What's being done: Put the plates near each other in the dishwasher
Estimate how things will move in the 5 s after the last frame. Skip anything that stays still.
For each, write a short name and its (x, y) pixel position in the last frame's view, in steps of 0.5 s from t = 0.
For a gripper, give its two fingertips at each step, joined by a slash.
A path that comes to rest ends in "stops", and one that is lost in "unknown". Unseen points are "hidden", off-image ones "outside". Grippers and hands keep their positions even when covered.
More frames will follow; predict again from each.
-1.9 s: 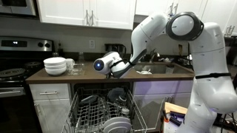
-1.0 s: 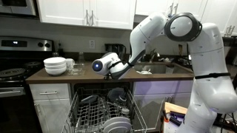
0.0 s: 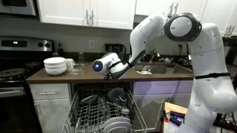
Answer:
gripper: (110, 68)/(109, 77) (111, 67)/(110, 76) (111, 67)/(110, 75) (111, 67)/(110, 75) (111, 70)/(110, 74) (110, 72)/(110, 73) (109, 72)/(109, 73) (107, 72)/(107, 72) (106, 74)/(106, 74) (107, 73)/(107, 74) (107, 75)/(107, 76)

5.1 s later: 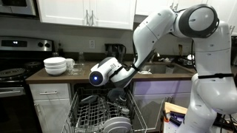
white plate: hidden hidden hidden (94, 96) (95, 99) (99, 99) (103, 95) (105, 94) (105, 96) (106, 96) (108, 99)
gripper: (107, 76)/(107, 76) (108, 79)/(107, 79) (106, 82)/(106, 82) (106, 86)/(106, 86) (106, 87)/(106, 87) (101, 95)/(101, 95) (101, 97)/(101, 97) (104, 95)/(104, 96) (106, 97)/(106, 97) stops

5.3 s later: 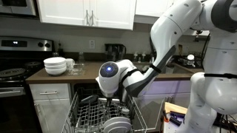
white plate: (110, 100) (117, 104) (120, 102) (120, 103) (118, 106) (116, 110) (117, 113) (118, 114) stops
gripper: (109, 100)/(109, 101) (117, 101)/(117, 101) (118, 100)/(118, 101) (119, 101)/(119, 102) (117, 101)/(117, 101) (117, 105)/(117, 106) (118, 107)/(118, 108) (118, 107)/(118, 108) (119, 109)/(119, 109) stops

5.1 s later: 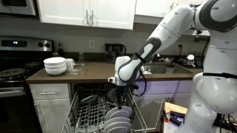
gripper: (120, 109)/(120, 109) (118, 109)/(118, 109) (117, 110)/(118, 110) (118, 112)/(118, 112) (118, 113)/(118, 113) (117, 113)/(117, 113) (117, 113)/(117, 113) stops

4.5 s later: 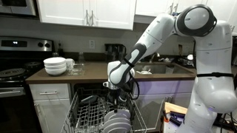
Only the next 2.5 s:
gripper: (116, 112)/(116, 112) (115, 112)/(115, 112) (116, 112)/(116, 113) (113, 116)/(113, 117) (112, 115)/(112, 119) (111, 107)/(111, 115)

